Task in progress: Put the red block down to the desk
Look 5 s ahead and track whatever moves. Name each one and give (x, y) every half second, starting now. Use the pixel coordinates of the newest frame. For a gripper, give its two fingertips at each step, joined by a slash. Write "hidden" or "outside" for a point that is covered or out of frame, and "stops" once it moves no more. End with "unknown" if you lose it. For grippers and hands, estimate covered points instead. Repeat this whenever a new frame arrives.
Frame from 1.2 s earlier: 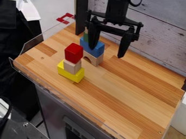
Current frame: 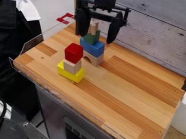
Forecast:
red cube block: (74, 53) (74, 53) (74, 53) (74, 53) (74, 53) (74, 53) (74, 54) (83, 57) (124, 73) (125, 89) (119, 86)
black robot gripper: (83, 36)/(108, 43) (77, 40)/(103, 47) (71, 44)/(96, 52) (64, 48)/(89, 56) (56, 48)/(81, 56) (59, 52)/(83, 59) (61, 55)/(82, 61) (71, 61)/(88, 65) (112, 75)/(130, 82) (114, 91)/(130, 98) (108, 89)/(124, 95)

